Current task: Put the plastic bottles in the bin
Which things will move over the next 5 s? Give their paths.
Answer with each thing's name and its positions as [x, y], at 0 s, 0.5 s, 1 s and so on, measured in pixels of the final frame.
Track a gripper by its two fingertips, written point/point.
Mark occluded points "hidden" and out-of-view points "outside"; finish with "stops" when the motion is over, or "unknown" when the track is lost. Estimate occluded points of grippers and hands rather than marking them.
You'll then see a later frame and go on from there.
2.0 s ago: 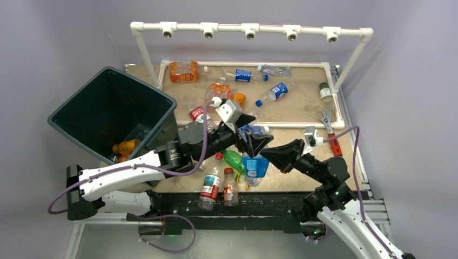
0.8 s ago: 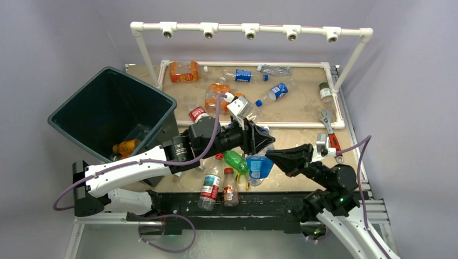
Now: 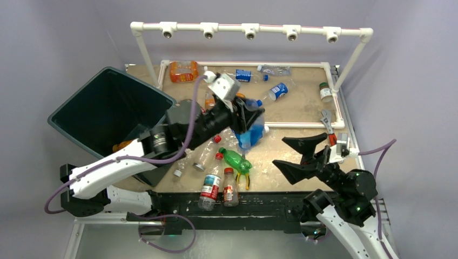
crushed blue-label bottle: [250, 129] hidden [150, 85] hidden hidden hidden hidden hidden hidden hidden hidden
robot's left gripper: [256, 101]/[263, 108] [191, 47]/[204, 50] [152, 43]/[164, 43] [149, 44]/[160, 45] [143, 50]/[169, 51] [195, 55]/[227, 65] [234, 116]/[251, 135] [234, 126]/[249, 145] stops
robot's right gripper: [274, 159]/[283, 138] [273, 149]/[285, 138] [271, 146]/[284, 138] [271, 146]/[283, 138] [270, 147]/[282, 139] [271, 138]/[286, 138] [268, 135]/[283, 140] [270, 132]/[280, 141] [267, 128]/[273, 139] [264, 124]/[267, 133] [263, 126]/[264, 130]

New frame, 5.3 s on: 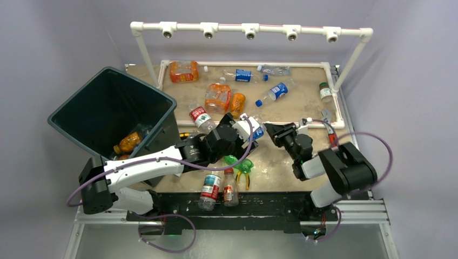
blue-label bottle with white cap: [248, 135] [262, 125] [271, 146] [278, 171] [255, 188] [255, 190] [255, 191] [256, 192] [255, 189] [256, 175] [265, 146]
robot's left gripper: [233, 127]/[249, 145] [230, 120]/[248, 139] [263, 128]/[270, 156] [268, 139]/[274, 165] [251, 126]/[265, 148] [238, 129]/[256, 145] [223, 141]/[244, 147] [222, 138]/[243, 143] [220, 137]/[241, 141] [221, 132]/[241, 138] [237, 121]/[249, 138]
robot's right gripper: [266, 123]/[267, 127] [283, 111]/[287, 112] [276, 124]/[281, 120] [275, 130]/[275, 130] [279, 124]/[283, 123] [267, 141]/[280, 143] [249, 173]/[260, 167] [241, 185]/[257, 179] [241, 180]/[254, 176] [244, 161]/[252, 157] [261, 130]/[265, 125]

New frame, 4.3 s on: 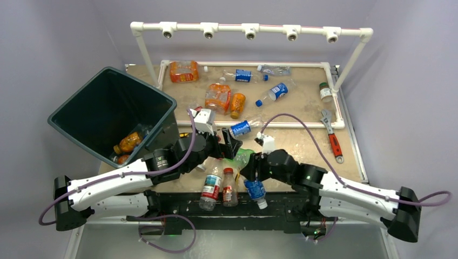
blue-label bottle with white cap: [253, 185] [262, 156] [277, 133] [287, 129] [288, 129] [274, 113] [259, 95] [244, 78] [253, 109] [265, 147] [265, 156]
robot's left gripper: [220, 137]/[241, 142] [223, 115]/[238, 127] [256, 137]/[263, 156] [261, 143]/[264, 159] [264, 150]/[265, 157] [259, 130]/[262, 137] [241, 118]/[245, 126] [214, 98]/[221, 105] [234, 134]/[238, 141] [238, 146]/[240, 155] [240, 152]/[239, 161]
robot's right gripper: [241, 171]/[251, 168] [255, 138]/[260, 133] [279, 124]/[278, 118] [292, 122]/[289, 115] [292, 122]/[289, 115] [292, 125]/[296, 113] [319, 135]/[323, 121] [284, 136]/[292, 119] [287, 112]/[305, 98] [262, 155]/[276, 133] [252, 168]/[260, 145]

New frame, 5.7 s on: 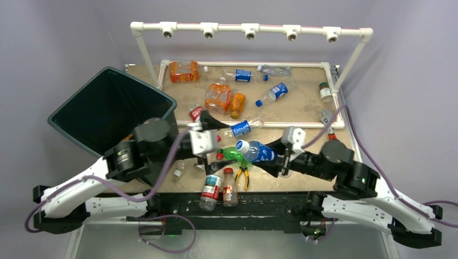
blue-label bottle with white cap: [263, 153] [266, 152] [264, 151] [260, 144] hidden hidden hidden [140, 136] stops
robot's left gripper: [231, 127]/[237, 160] [254, 115]/[263, 138] [265, 126]/[268, 141] [265, 124]/[267, 132] [164, 47]/[175, 48] [121, 45]/[133, 43] [122, 56]/[133, 54] [130, 52]/[161, 47] [218, 95]/[243, 105] [220, 133]/[241, 139] [220, 139]/[240, 141]
robot's right gripper: [253, 160]/[257, 148] [254, 155]/[257, 143] [251, 152]/[254, 141] [249, 158]/[255, 135] [258, 154]/[267, 134] [250, 156]/[260, 138] [249, 153]/[259, 137] [247, 145]/[262, 137] [252, 140]/[271, 139] [257, 131]/[272, 137] [250, 122]/[263, 132]

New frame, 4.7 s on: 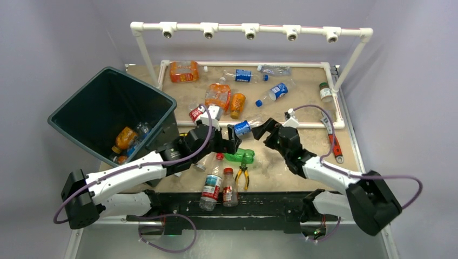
Pepsi bottle with blue cap: [241, 129] [241, 129] [239, 129] [243, 126] [270, 119] [283, 119] [283, 119] [285, 118] [284, 118] [282, 120] [282, 122]
robot's left gripper: [220, 136]/[240, 140] [220, 139]/[239, 142] [218, 140]/[238, 141] [217, 139]/[236, 141] [228, 124]/[243, 124] [241, 123]/[250, 124] [237, 127]/[247, 128] [238, 127]/[247, 128] [246, 125]/[249, 127] [248, 124]/[252, 127] [247, 121]/[251, 122]
robot's right gripper: [253, 128]/[267, 136] [249, 120]/[260, 131] [247, 120]/[255, 129] [253, 117]/[258, 123] [282, 116]/[285, 120] [295, 117]/[296, 121] [296, 117]/[297, 120] [299, 115]/[299, 117] [298, 116]/[297, 117] [296, 118]/[295, 119] [295, 121]/[293, 121]

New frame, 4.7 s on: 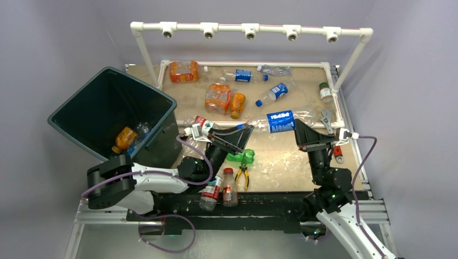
Pepsi bottle with blue cap: [281, 122] [282, 122] [278, 131] [253, 114] [193, 74] hidden [134, 91] [144, 125] stops
robot's left gripper: [247, 123]/[252, 125] [248, 120]/[251, 121] [245, 115]/[248, 117] [228, 87]/[233, 89] [147, 49]/[158, 48] [155, 36]/[167, 35] [115, 44]/[126, 43] [112, 70]/[140, 64] [160, 60]/[192, 59] [220, 117]/[244, 126] [219, 136]/[241, 139]
robot's right gripper: [295, 119]/[294, 120] [296, 121]/[293, 121] [290, 122]/[289, 125] [294, 129]/[300, 126] [299, 136]/[310, 129] [289, 137]/[301, 131] [288, 138]/[300, 131] [288, 138]/[300, 132] [273, 134]/[288, 132] [256, 150]/[270, 150] [248, 157]/[261, 158]

